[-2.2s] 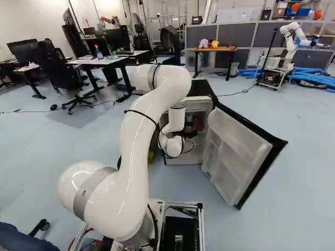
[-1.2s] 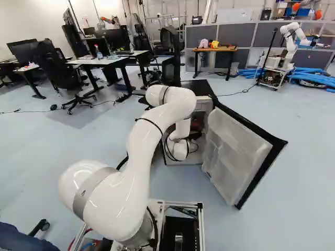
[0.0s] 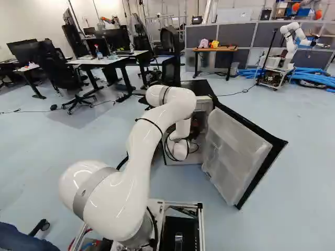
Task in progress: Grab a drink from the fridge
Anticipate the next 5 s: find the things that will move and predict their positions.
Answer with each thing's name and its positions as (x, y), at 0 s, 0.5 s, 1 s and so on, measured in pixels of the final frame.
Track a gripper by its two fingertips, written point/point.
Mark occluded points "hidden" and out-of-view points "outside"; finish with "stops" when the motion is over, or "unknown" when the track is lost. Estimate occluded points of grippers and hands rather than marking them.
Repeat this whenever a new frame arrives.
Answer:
black gripper with orange fingertips: (184, 129)/(200, 131) (184, 129)/(200, 131) (185, 128)/(200, 130) (185, 128)/(201, 130) (185, 127)/(201, 129) (186, 126)/(201, 128) (186, 125)/(200, 127) (188, 125)/(199, 127) (190, 125)/(198, 127) (190, 125)/(197, 126) (187, 125)/(195, 126)

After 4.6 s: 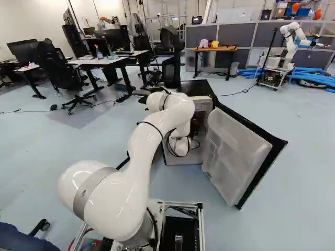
red drink can: (194, 124) (191, 125) (188, 126) (185, 126) (182, 127) (179, 126) (177, 124) (177, 121) (176, 116) (176, 112) (176, 106)
black gripper with orange fingertips: (189, 124)/(197, 126) (186, 125)/(194, 127) (184, 125)/(192, 127) (181, 126)/(189, 127) (178, 126)/(186, 128) (175, 126)/(184, 127) (173, 124)/(182, 125) (172, 120)/(182, 122) (172, 116)/(182, 118) (172, 111)/(181, 113) (171, 106)/(181, 108)

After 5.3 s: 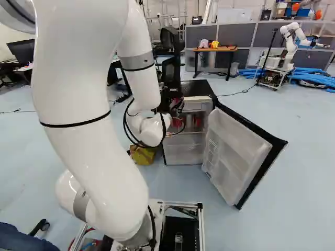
red drink can: (176, 103) (175, 96) (173, 90) (171, 86) (169, 85) (167, 85) (166, 86) stops
black gripper with orange fingertips: (171, 103)/(181, 105) (170, 96)/(180, 98) (169, 90)/(179, 92) (167, 86)/(176, 87) (164, 85)/(174, 86) (163, 85)/(172, 86) (161, 85)/(170, 86) (159, 86)/(170, 87) (155, 86)/(175, 88) (156, 87)/(176, 89) (159, 88)/(182, 90)

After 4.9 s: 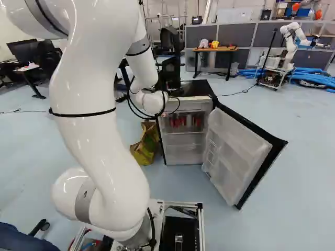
black gripper with orange fingertips: (158, 88)/(181, 90) (164, 88)/(187, 91) (170, 89)/(194, 92) (176, 89)/(200, 94) (186, 89)/(212, 94) (196, 90)/(222, 97) (204, 91)/(231, 100) (211, 92)/(239, 103) (219, 95)/(247, 108) (227, 101)/(253, 115) (233, 103)/(259, 116)

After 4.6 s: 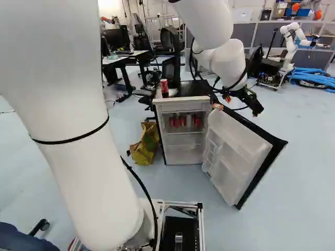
black mini fridge door with white lining: (240, 154) (240, 154) (240, 154) (240, 154) (240, 154) (240, 154) (240, 154) (234, 156) (227, 158) (224, 158) (214, 158)
black gripper with orange fingertips: (228, 102)/(254, 116) (234, 103)/(260, 116) (239, 103)/(266, 117) (244, 104)/(272, 117) (245, 107)/(271, 121) (245, 110)/(270, 125) (241, 117)/(264, 133) (237, 119)/(259, 136) (233, 121)/(254, 139) (231, 121)/(251, 139) (225, 123)/(245, 140)

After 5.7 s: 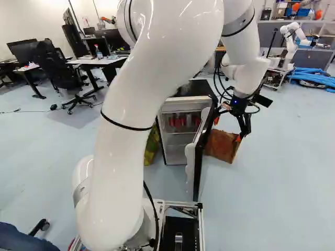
black mini fridge door with white lining: (201, 156) (195, 154) (191, 152) (188, 150) (186, 147) (186, 144) (185, 142) (185, 140) (185, 138) stops
black gripper with orange fingertips: (215, 124)/(236, 141) (207, 126)/(229, 142) (199, 127)/(220, 142) (189, 128)/(210, 142) (180, 128)/(200, 141) (171, 128)/(192, 139) (165, 126)/(187, 135) (161, 123)/(183, 131) (158, 121)/(179, 127) (158, 119)/(179, 124) (159, 117)/(180, 121)

